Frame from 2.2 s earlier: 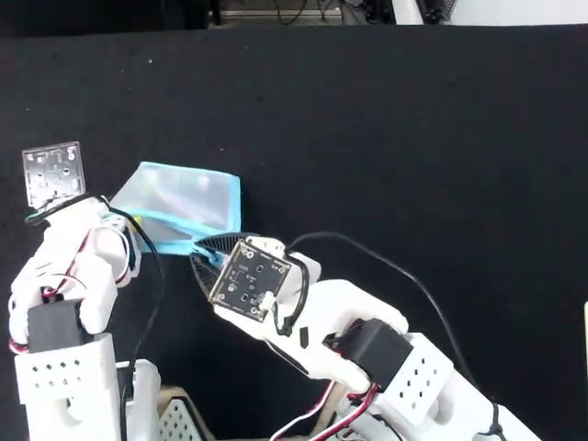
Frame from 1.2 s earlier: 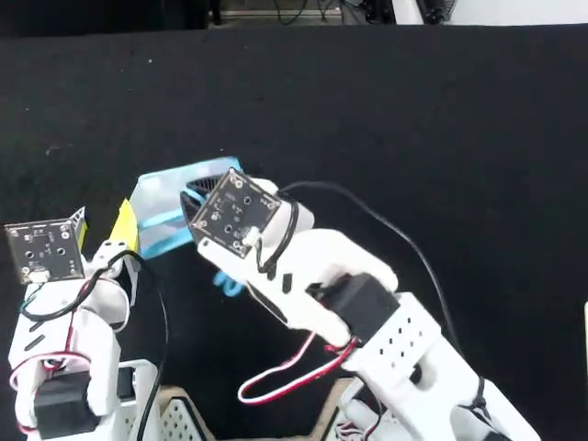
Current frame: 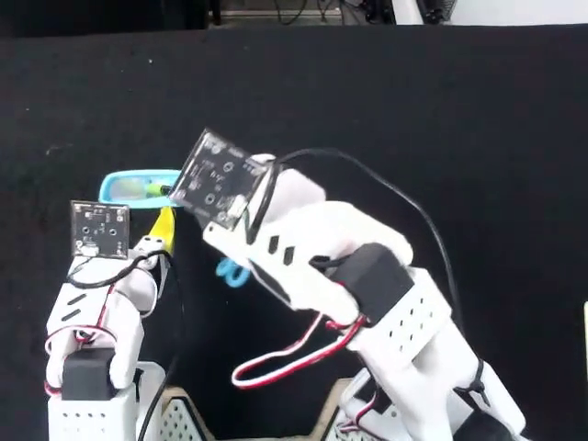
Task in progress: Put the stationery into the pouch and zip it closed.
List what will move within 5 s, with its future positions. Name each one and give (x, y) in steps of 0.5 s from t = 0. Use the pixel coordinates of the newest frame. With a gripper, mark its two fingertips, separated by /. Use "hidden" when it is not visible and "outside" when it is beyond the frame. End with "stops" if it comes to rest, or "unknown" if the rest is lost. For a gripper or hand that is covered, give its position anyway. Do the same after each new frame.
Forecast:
blue mesh zipper pouch: (173, 190) (170, 189) (179, 191) (182, 193) (182, 194) (186, 179) (184, 179) (185, 182) (188, 192) (179, 182) (179, 187)
right gripper: (169, 193)/(175, 186) (167, 199)/(172, 192) (189, 226)/(206, 199) (203, 259)/(237, 206) (184, 285)/(219, 238) (193, 255)/(231, 216) (199, 239)/(224, 215) (212, 232)/(229, 216) (233, 236)/(249, 219) (230, 213)/(239, 194) (228, 206)/(237, 188)

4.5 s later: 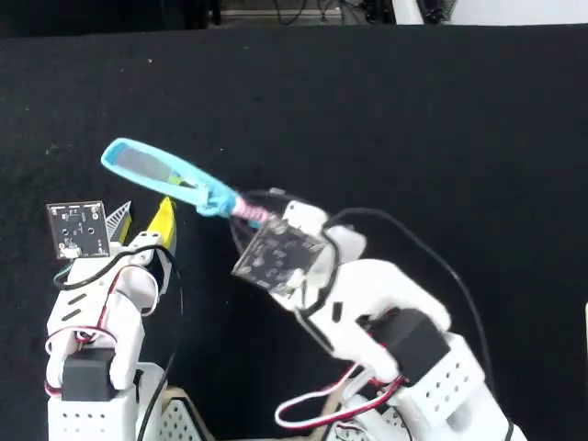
blue mesh zipper pouch: (179, 182) (179, 187) (178, 189) (177, 181) (176, 176) (176, 171) (177, 169) (149, 200) stops
left gripper: (130, 201)/(167, 197) (130, 201)/(167, 197) (129, 201)/(166, 198) (125, 200)/(164, 198) (146, 206)/(191, 211) (170, 212)/(222, 225) (136, 203)/(190, 207) (110, 207)/(164, 203) (62, 211)/(112, 198) (55, 229)/(86, 217) (45, 240)/(62, 226)
right gripper: (230, 213)/(239, 194) (228, 206)/(237, 188) (223, 202)/(233, 183) (209, 204)/(220, 186) (209, 196)/(221, 179) (217, 184)/(229, 168) (217, 182)/(228, 167) (221, 185)/(228, 176) (225, 218)/(236, 200) (228, 234)/(245, 207) (228, 232)/(245, 207)

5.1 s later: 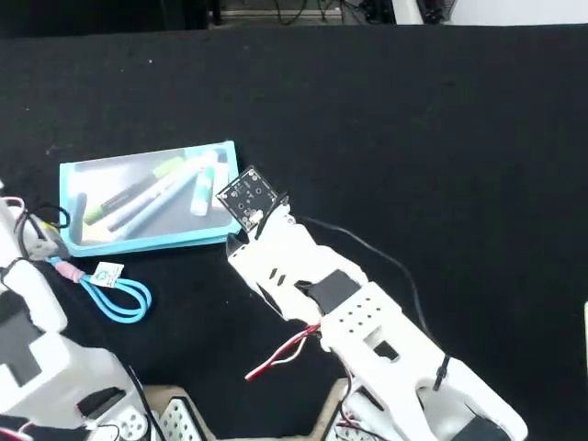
blue mesh zipper pouch: (149, 201) (147, 200) (151, 182) (156, 161) (171, 149) (198, 143) (224, 135) (248, 125) (268, 119) (268, 118) (259, 116)
left gripper: (44, 243)/(59, 228) (59, 249)/(70, 242) (75, 219)/(85, 211) (91, 180)/(101, 169) (120, 148)/(132, 139) (179, 150)/(189, 144) (221, 157)/(232, 153) (258, 163)/(270, 161) (286, 171)/(298, 169) (279, 163)/(291, 162) (254, 149)/(265, 147)
right gripper: (228, 232)/(245, 207) (228, 232)/(245, 207) (235, 232)/(253, 207) (244, 232)/(264, 208) (244, 227)/(267, 205) (255, 223)/(280, 201) (257, 222)/(289, 195) (255, 221)/(297, 189) (254, 220)/(299, 187) (254, 222)/(287, 201) (262, 220)/(279, 211)

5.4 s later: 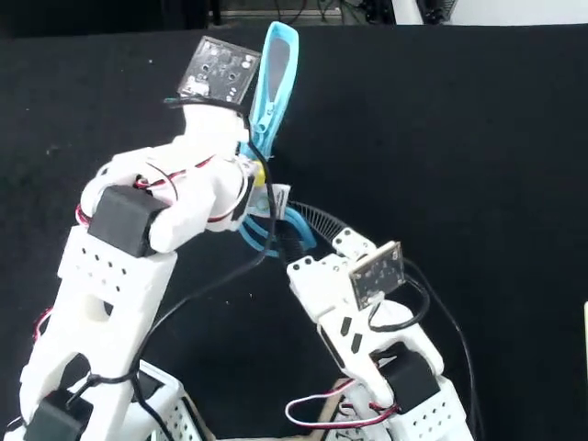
blue mesh zipper pouch: (263, 118) (213, 124) (233, 176) (254, 228) (241, 190) (233, 164) (244, 187) (239, 186) (235, 186) (232, 192) (232, 193)
left gripper: (248, 161)/(259, 160) (188, 142)/(217, 140) (147, 178)/(188, 181) (107, 213)/(159, 223) (116, 243)/(169, 248) (125, 253)/(176, 254) (130, 187)/(173, 190) (129, 149)/(169, 147) (134, 151)/(173, 146) (164, 188)/(203, 193) (247, 232)/(285, 256)
right gripper: (274, 213)/(288, 201) (277, 200)/(287, 180) (279, 155)/(288, 142) (280, 110)/(289, 105) (282, 56)/(292, 48) (281, 12)/(291, 2) (269, 10)/(277, 0) (203, 42)/(214, 33) (198, 40)/(209, 27) (218, 15)/(229, 3) (218, 16)/(229, 4)

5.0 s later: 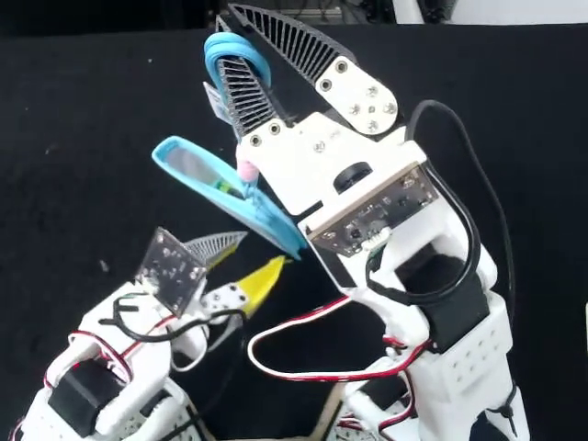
blue mesh zipper pouch: (232, 193) (235, 181) (243, 180) (253, 175) (257, 169) (254, 171) (249, 175) (249, 178) (256, 180) (264, 185) (272, 199)
left gripper: (247, 232)/(285, 256) (244, 205)/(281, 224) (215, 184)/(253, 198) (194, 160)/(232, 171) (183, 140)/(222, 148) (200, 148)/(240, 157) (235, 171)/(275, 185) (246, 177)/(287, 192) (221, 155)/(262, 166) (205, 141)/(244, 150) (210, 170)/(248, 183)
right gripper: (218, 16)/(229, 4) (218, 16)/(229, 4) (249, 5)/(260, 2) (265, 0)/(276, 0) (267, 0)/(278, 0) (266, 0)/(277, 0) (262, 0)/(273, 0) (261, 0)/(273, 0) (264, 0)/(276, 0) (267, 6)/(279, 3) (267, 28)/(280, 17)

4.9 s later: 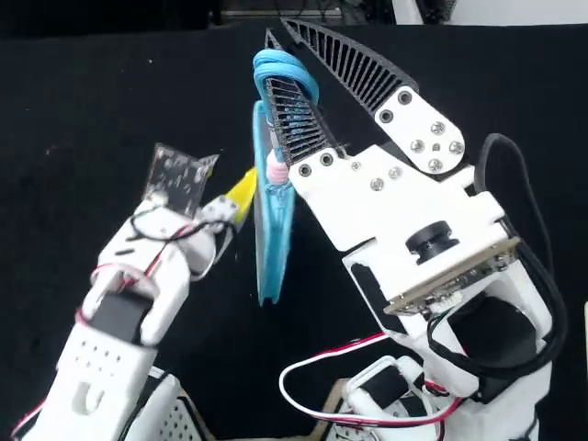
blue mesh zipper pouch: (273, 199) (270, 199) (270, 199) (271, 197) (272, 193) (253, 187) (237, 193) (225, 201) (213, 204) stops
left gripper: (219, 155)/(255, 167) (190, 208)/(230, 222) (208, 248)/(245, 270) (240, 247)/(275, 273) (263, 219)/(300, 242) (235, 200)/(272, 215) (216, 198)/(251, 205) (208, 210)/(229, 213) (207, 216)/(219, 225) (206, 213)/(219, 223) (209, 211)/(219, 220)
right gripper: (267, 28)/(280, 17) (267, 28)/(280, 17) (267, 28)/(280, 17) (266, 29)/(279, 18) (265, 29)/(277, 18) (261, 36)/(273, 25) (269, 106)/(279, 96) (311, 192)/(318, 185) (368, 185)/(376, 181) (343, 216)/(352, 211) (301, 274)/(311, 266)

